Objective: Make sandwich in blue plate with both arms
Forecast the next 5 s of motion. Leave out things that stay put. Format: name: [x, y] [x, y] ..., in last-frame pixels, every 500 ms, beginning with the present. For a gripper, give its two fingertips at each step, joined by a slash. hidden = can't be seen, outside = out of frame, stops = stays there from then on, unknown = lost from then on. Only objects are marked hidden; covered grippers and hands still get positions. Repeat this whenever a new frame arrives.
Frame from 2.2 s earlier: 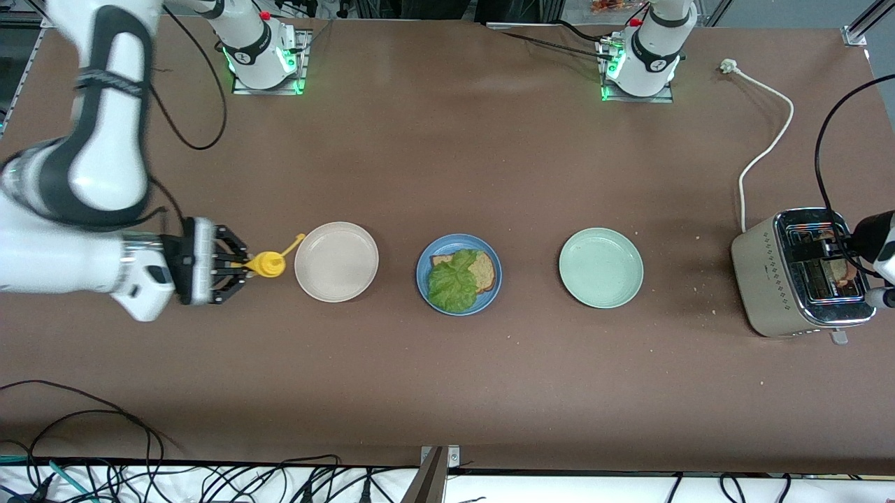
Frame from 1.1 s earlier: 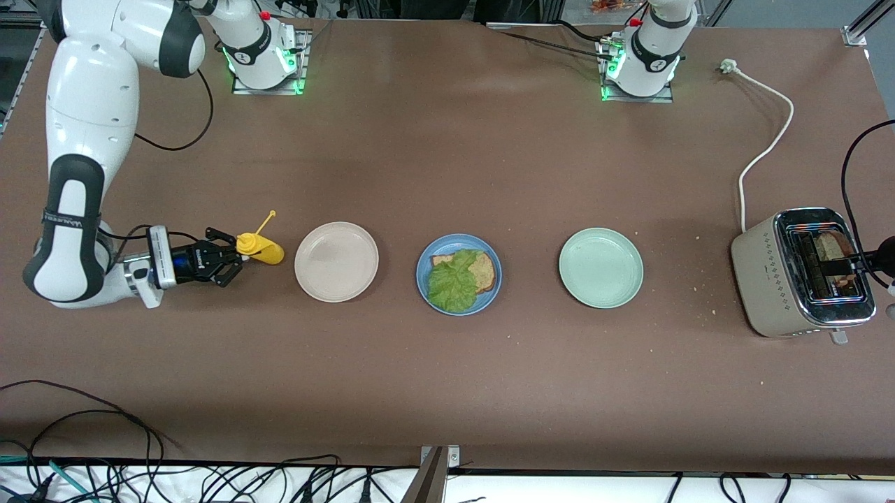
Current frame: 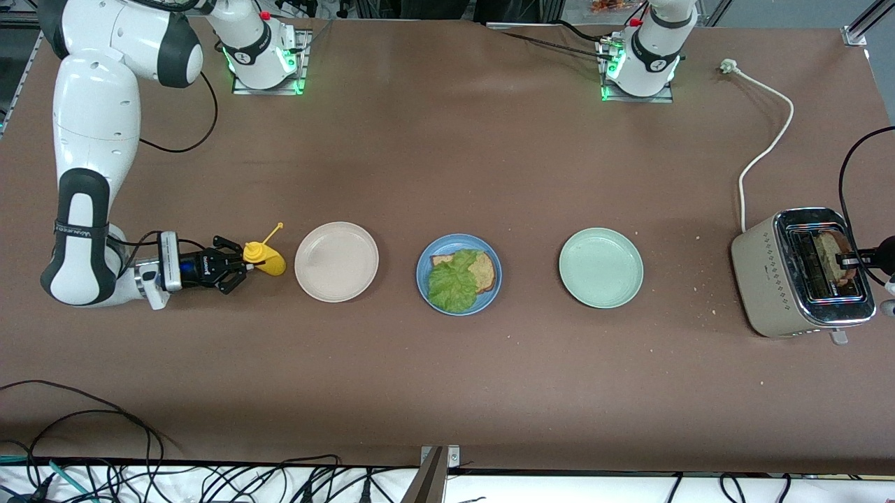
bread slice: [836, 258] [844, 251] [852, 244] [845, 244] [768, 245] [667, 240] [575, 238] [524, 258] [475, 279] [465, 281] [458, 282]
robot's left gripper: [839, 258]/[846, 257] [849, 254]/[856, 253] [884, 234]/[889, 234] [872, 230]/[877, 231] [797, 236]/[801, 237] [686, 231]/[689, 233] [594, 232]/[596, 233] [563, 255]/[565, 255] [498, 274]/[500, 274] [473, 287]/[475, 287] [465, 280]/[467, 280]
robot's right gripper: [264, 259]/[264, 255] [261, 273]/[257, 246] [222, 284]/[221, 246] [195, 290]/[193, 248] [168, 282]/[163, 237] [155, 268]/[152, 222] [135, 248]/[150, 205] [103, 216]/[141, 189] [85, 171]/[141, 169] [86, 172]/[139, 172] [89, 161]/[141, 166]

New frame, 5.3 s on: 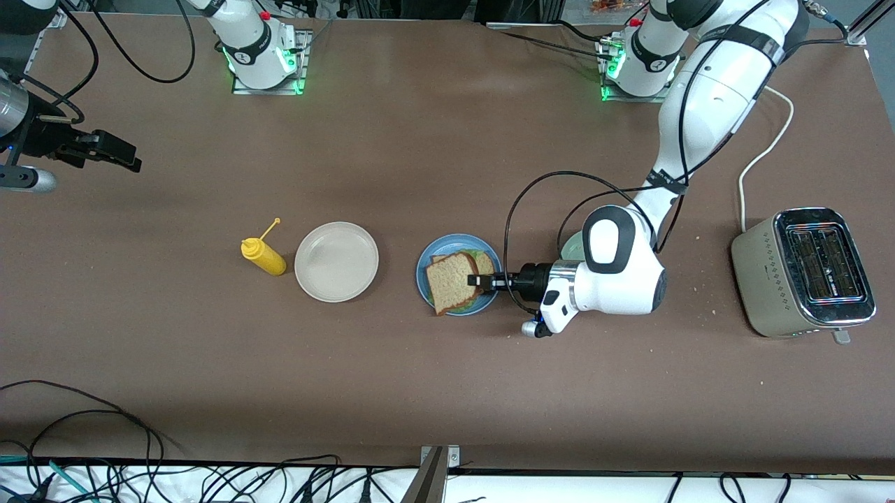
robot's left gripper: [469, 279]/[471, 278] [474, 283]/[486, 281] [495, 297]/[515, 292] [551, 297]/[578, 301] [629, 295]/[674, 309] [701, 259]/[755, 271] [766, 223]/[830, 229] [789, 178]/[855, 176] [762, 177]/[824, 173] [754, 178]/[814, 175] [752, 183]/[811, 181]

